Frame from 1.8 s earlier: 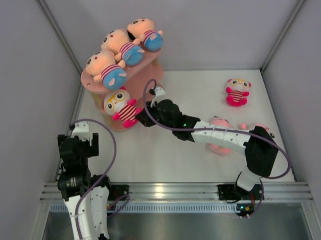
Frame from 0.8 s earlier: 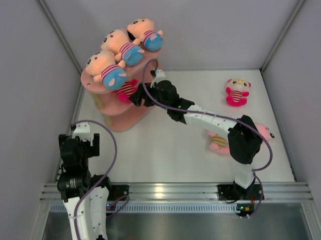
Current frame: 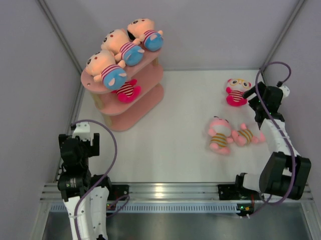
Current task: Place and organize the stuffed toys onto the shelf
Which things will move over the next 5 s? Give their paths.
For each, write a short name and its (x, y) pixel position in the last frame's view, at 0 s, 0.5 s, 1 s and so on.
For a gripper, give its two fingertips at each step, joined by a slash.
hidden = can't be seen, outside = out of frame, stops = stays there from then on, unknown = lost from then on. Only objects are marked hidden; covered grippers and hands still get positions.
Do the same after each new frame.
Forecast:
hot pink panda plush with glasses: (238, 92) (237, 91) (235, 87) (212, 86) (170, 79) (154, 76) (143, 70) stops
robot's left gripper: (70, 143)/(91, 142) (68, 144)/(90, 142) (67, 145)/(89, 142) (67, 145)/(89, 142) (67, 145)/(89, 142) (67, 145)/(89, 142) (67, 145)/(89, 142) (71, 142)/(93, 142) (73, 145)/(93, 146) (75, 151)/(94, 152) (75, 150)/(95, 151)
robot's right gripper: (245, 93)/(256, 104) (236, 99)/(244, 109) (242, 94)/(242, 94) (221, 77)/(221, 77) (182, 76)/(182, 76) (167, 75)/(167, 75) (153, 71)/(153, 71) (156, 73)/(165, 75) (198, 110)/(213, 111) (208, 141)/(223, 144) (219, 145)/(219, 145)

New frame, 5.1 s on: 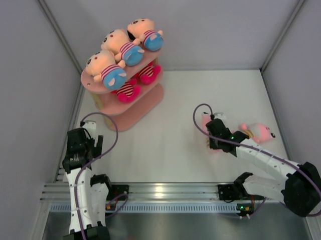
light pink plush with orange stripes: (213, 131) (176, 125) (140, 119) (140, 118) (141, 118) (138, 115) (132, 110) (131, 107) (128, 109) stops
robot's right gripper: (213, 143)/(213, 143) (164, 122)/(164, 122) (147, 127)/(148, 126) (141, 130)/(151, 121) (158, 132)/(167, 132) (145, 129)/(153, 131) (140, 121)/(140, 121) (139, 117)/(139, 117) (133, 124)/(133, 124) (132, 123)/(132, 123) (135, 128)/(143, 125)

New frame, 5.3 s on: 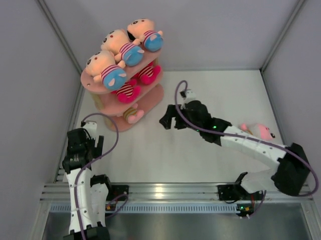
light pink plush with orange stripes: (254, 134) (254, 134) (253, 134) (243, 125) (194, 102) (162, 101) (151, 99) (147, 99) (146, 100) (146, 98) (144, 93)
robot's left gripper: (76, 149)/(96, 151) (72, 150)/(92, 152) (68, 148)/(87, 151) stops
robot's right gripper: (163, 120)/(177, 118) (237, 125)/(250, 137) (237, 134)/(249, 145) (234, 132)/(234, 132) (189, 111)/(189, 111) (167, 108)/(167, 108) (156, 104)/(157, 103) (154, 105)/(160, 100) (157, 108)/(163, 106) (155, 106)/(157, 107) (152, 97)/(155, 98)

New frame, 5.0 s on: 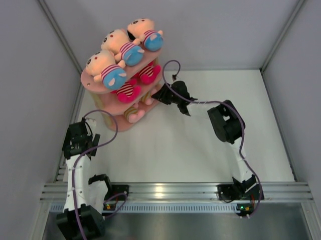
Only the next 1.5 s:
robot's left gripper: (68, 147)/(87, 150) (67, 148)/(86, 152) (68, 153)/(88, 155) (73, 138)/(92, 138)
robot's right gripper: (152, 97)/(155, 98) (157, 95)/(169, 97) (212, 109)/(229, 114) (228, 120)/(245, 127)

